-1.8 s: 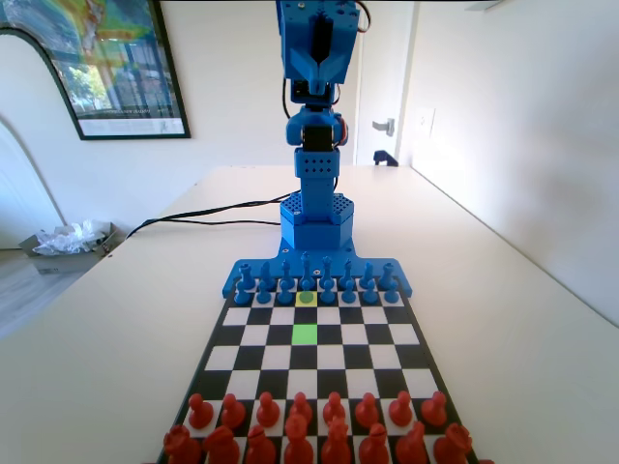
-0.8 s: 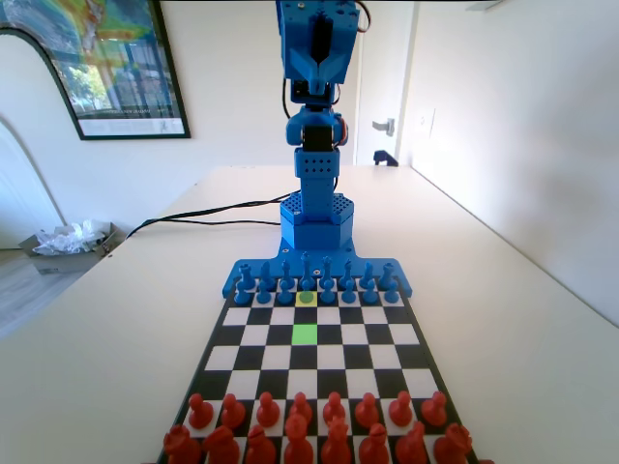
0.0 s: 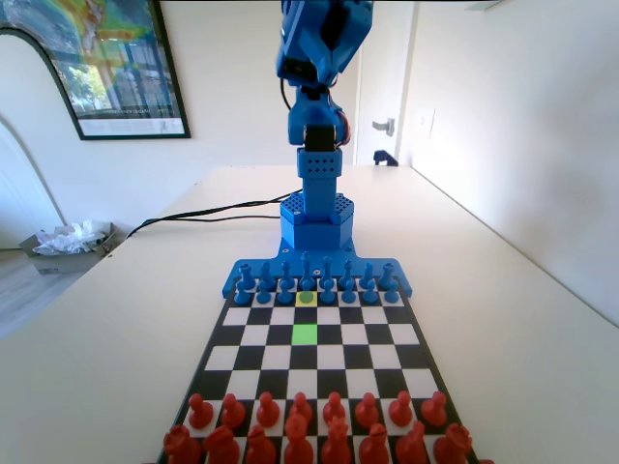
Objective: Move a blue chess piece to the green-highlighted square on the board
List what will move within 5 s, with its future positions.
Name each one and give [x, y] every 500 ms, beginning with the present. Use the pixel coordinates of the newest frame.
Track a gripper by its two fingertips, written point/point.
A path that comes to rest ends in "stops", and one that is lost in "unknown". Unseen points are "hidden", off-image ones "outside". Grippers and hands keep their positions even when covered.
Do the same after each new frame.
gripper: [323, 106]/[324, 106] [302, 142]/[302, 142] [277, 190]/[278, 189] [273, 263]/[275, 261] [286, 285]/[289, 281] [296, 299]/[299, 294] [306, 302]/[309, 297] [309, 305]/[312, 300] [309, 307]/[312, 302] [307, 310]/[310, 305] [307, 315]/[309, 310]

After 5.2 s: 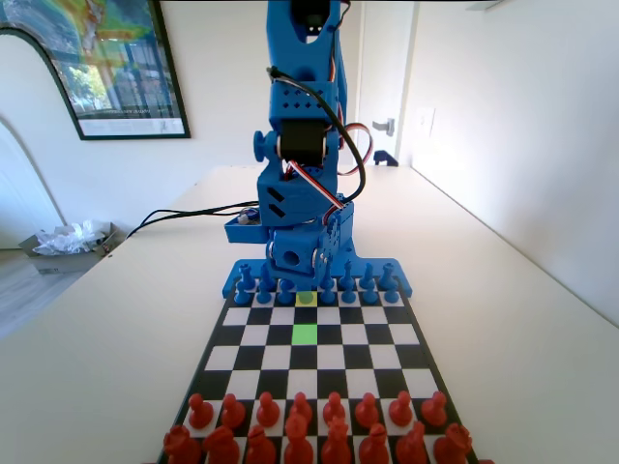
blue chess pawn: [306, 292] [306, 292] [307, 290] [308, 301] [306, 322] [304, 329] stops
gripper: [304, 318]/[306, 313] [305, 318]/[307, 316] [307, 309]/[309, 306] [307, 332]/[309, 329] [303, 356]/[305, 352] [300, 363]/[302, 360] [301, 360]/[303, 356] [301, 352]/[309, 339] [300, 324]/[301, 323] [302, 262]/[302, 262] [293, 166]/[294, 166]

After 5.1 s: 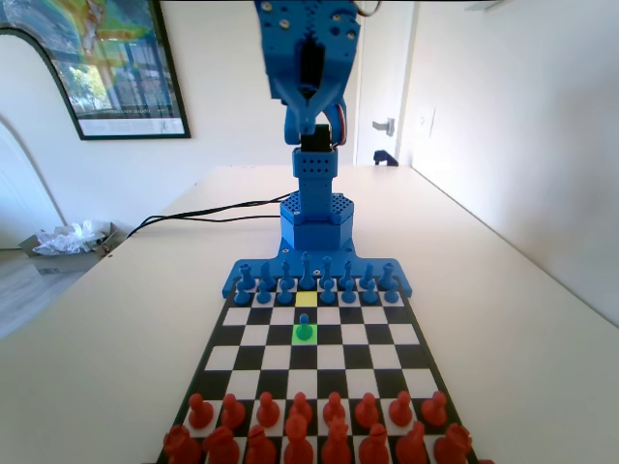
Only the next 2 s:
gripper: [296, 154]/[297, 154] [312, 115]/[313, 115] stops

